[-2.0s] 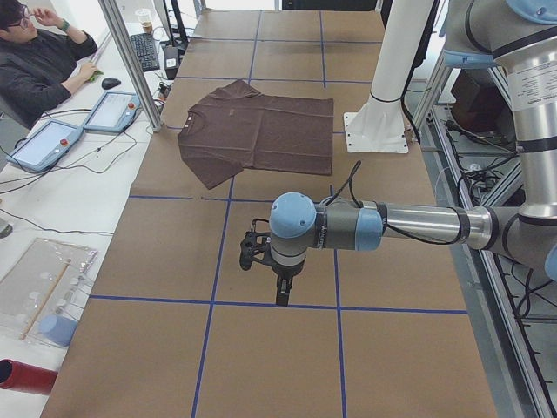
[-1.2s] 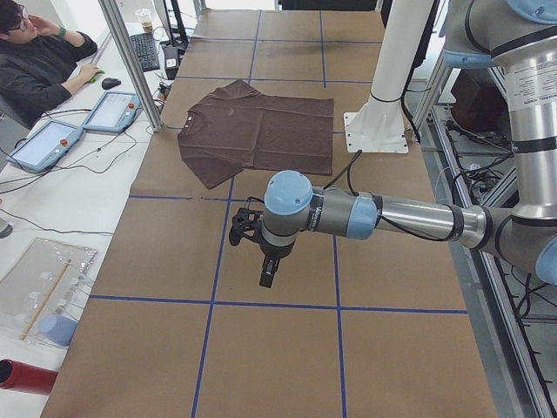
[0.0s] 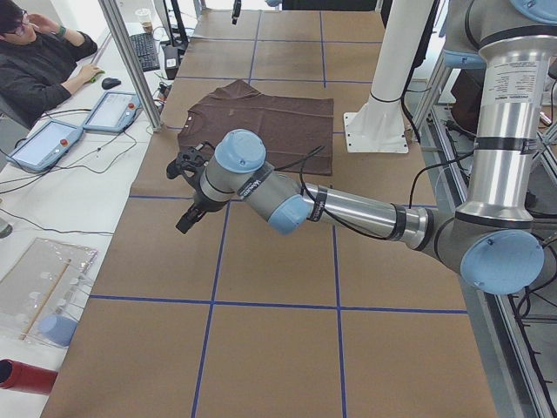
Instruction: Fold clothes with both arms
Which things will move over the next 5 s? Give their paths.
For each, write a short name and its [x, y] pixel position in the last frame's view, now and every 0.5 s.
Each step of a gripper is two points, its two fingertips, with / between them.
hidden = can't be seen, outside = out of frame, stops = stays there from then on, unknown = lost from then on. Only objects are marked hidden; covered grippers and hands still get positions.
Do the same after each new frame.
robot's left gripper: [184, 228]/[207, 205] [184, 226]/[207, 204] [183, 225]/[206, 203] [183, 225]/[206, 203] [183, 225]/[206, 203] [183, 225]/[206, 203] [183, 225]/[206, 202] [182, 225]/[205, 202] [182, 224]/[205, 201] [181, 223]/[204, 201] [176, 208]/[198, 187]
robot's right gripper: [235, 24]/[234, 19] [227, 58]/[229, 53] [233, 76]/[234, 71] [236, 82]/[237, 77] [238, 84]/[239, 79] [239, 85]/[239, 80] [238, 83]/[238, 83] [230, 86]/[230, 85] [229, 97]/[229, 97] [228, 102]/[229, 100] [221, 95]/[225, 85]

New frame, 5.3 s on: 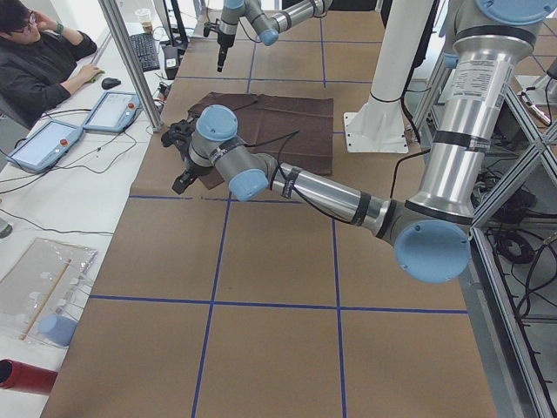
robot's left gripper: [181, 191]/[201, 172] [187, 183]/[198, 166] [197, 181]/[200, 172] [204, 186]/[207, 177] [207, 189]/[209, 182] [207, 191]/[209, 183] [209, 189]/[211, 184] [210, 179]/[211, 178] [214, 158]/[214, 157] [226, 144]/[226, 144] [226, 144]/[226, 144]
robot's right gripper: [220, 73]/[222, 64] [226, 37]/[225, 31] [232, 27]/[231, 21] stops

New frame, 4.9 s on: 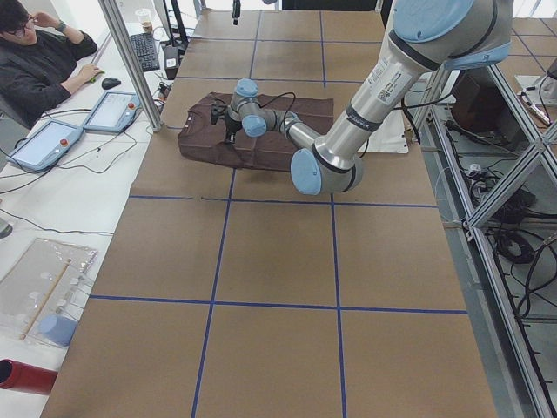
robot's left gripper: [227, 144]/[227, 143] [225, 146]/[225, 143] [229, 147]/[233, 133] [252, 144]/[257, 127] [283, 150]/[286, 132] [315, 165]/[313, 149] [327, 172]/[325, 161] [327, 176]/[326, 165] [328, 177]/[327, 167] [328, 172]/[328, 171] [329, 167]/[329, 166]
robot's right gripper: [236, 26]/[234, 20] [236, 26]/[235, 21] [243, 40]/[245, 34] [274, 67]/[279, 62] [312, 84]/[316, 79] [320, 87]/[324, 82] [321, 87]/[324, 82] stops

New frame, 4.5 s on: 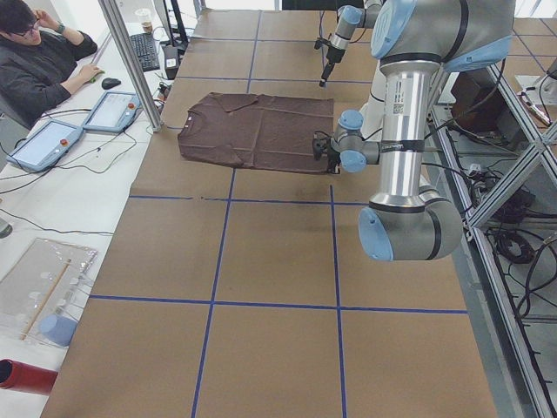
dark brown T-shirt: [258, 132] [258, 132] [258, 131] [258, 131] [258, 131] [259, 130] [261, 129] [271, 131] [279, 133] [272, 136] [265, 139]
robot's left gripper: [328, 172]/[328, 171] [329, 167]/[329, 166] [329, 161]/[329, 161] [330, 159]/[330, 159] [330, 158]/[330, 158] [330, 158]/[330, 157] [341, 134]/[341, 134] [357, 103]/[357, 102] [325, 108]/[325, 108] [282, 122]/[282, 122] [251, 143]/[251, 142]
robot's right gripper: [321, 87]/[324, 82] [323, 90]/[327, 85] [328, 97]/[332, 91] [330, 101]/[334, 96] [330, 102]/[333, 98] [330, 100]/[330, 100] [331, 83]/[331, 83] [339, 57]/[339, 57] [317, 54]/[317, 54] [284, 58]/[284, 58] [254, 78]/[254, 77]

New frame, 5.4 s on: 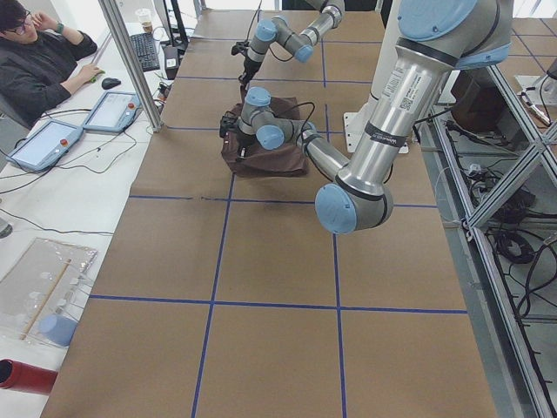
dark brown T-shirt: [264, 138] [263, 138] [263, 138] [263, 138] [263, 138] [263, 138] [263, 138] [263, 138] [263, 138] [251, 146] [236, 155]
robot's left gripper: [238, 161]/[238, 161] [236, 165]/[236, 165] [235, 165]/[237, 161] [240, 164]/[246, 148] [274, 169]/[276, 152] [294, 170]/[294, 161] [299, 174]/[299, 165] [301, 174]/[301, 168] [302, 171]/[302, 171] [272, 185]/[272, 185] [207, 196]/[207, 195]

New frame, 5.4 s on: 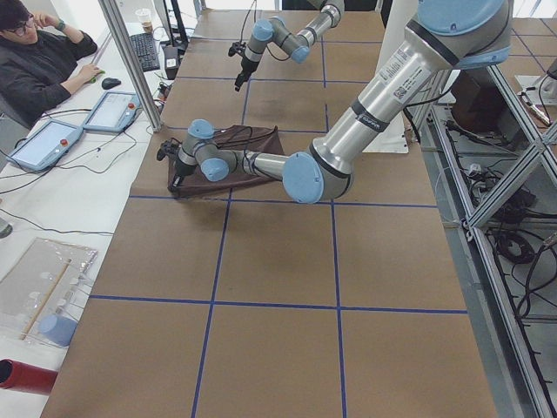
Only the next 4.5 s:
dark brown T-shirt: [223, 163] [223, 163] [223, 163] [223, 163] [223, 163] [223, 163] [231, 156] [240, 147] [257, 135] [269, 126]
robot's left gripper: [174, 190]/[174, 190] [177, 190]/[184, 180] [178, 187]/[189, 172] [178, 187]/[189, 173] [179, 188]/[190, 173] [179, 189]/[190, 174] [179, 189]/[190, 174] [180, 188]/[191, 173] stops
robot's right gripper: [237, 91]/[245, 83] [235, 97]/[244, 89] [231, 119]/[240, 111] [236, 129]/[242, 122] [239, 130]/[243, 125] [241, 130]/[243, 127] [243, 125]/[244, 125] [258, 116]/[258, 116] [285, 104]/[285, 104] [289, 101]/[289, 100]

